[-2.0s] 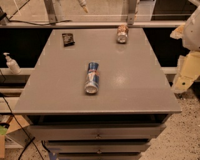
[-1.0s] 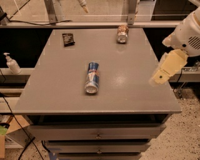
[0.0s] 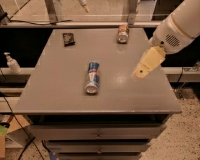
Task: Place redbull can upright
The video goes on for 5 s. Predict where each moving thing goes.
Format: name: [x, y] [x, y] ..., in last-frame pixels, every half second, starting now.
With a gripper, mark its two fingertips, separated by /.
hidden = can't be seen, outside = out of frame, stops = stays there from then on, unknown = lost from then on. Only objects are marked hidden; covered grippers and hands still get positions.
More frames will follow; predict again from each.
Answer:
blue and silver Red Bull can: [92, 78] [92, 78] [92, 78] [92, 78] [92, 78] [92, 78] [92, 78] [92, 78] [92, 78] [94, 80] [95, 82]
robot gripper: [134, 77]/[150, 42] [117, 72]/[133, 40] [100, 68]/[117, 38] [97, 69]/[115, 40] [90, 68]/[112, 42] [83, 69]/[109, 48] [77, 71]/[106, 54] [77, 74]/[105, 59] [78, 78]/[104, 64] [82, 77]/[100, 68] [86, 77]/[97, 72]

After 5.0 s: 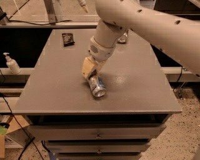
blue and silver Red Bull can: [95, 82] [98, 77] [99, 71] [104, 51] [105, 48] [105, 48] [104, 45] [105, 45] [105, 45] [106, 47] [106, 48]
robot gripper: [86, 77]/[97, 72] [87, 71]/[96, 65] [88, 63]/[94, 57] [94, 43]/[99, 34] [96, 41]/[100, 30] [96, 43]/[101, 31] [96, 42]/[101, 29] [97, 42]/[103, 30] [99, 42]/[106, 30] [100, 43]/[107, 31] [101, 44]/[108, 32]

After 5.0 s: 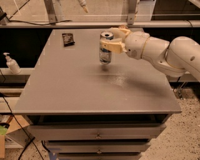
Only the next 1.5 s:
blue and silver Red Bull can: [106, 48] [106, 49] [107, 51] [80, 54]
robot gripper: [101, 44]/[108, 32] [101, 44]/[109, 32] [101, 43]/[111, 31] [98, 55]/[123, 25]

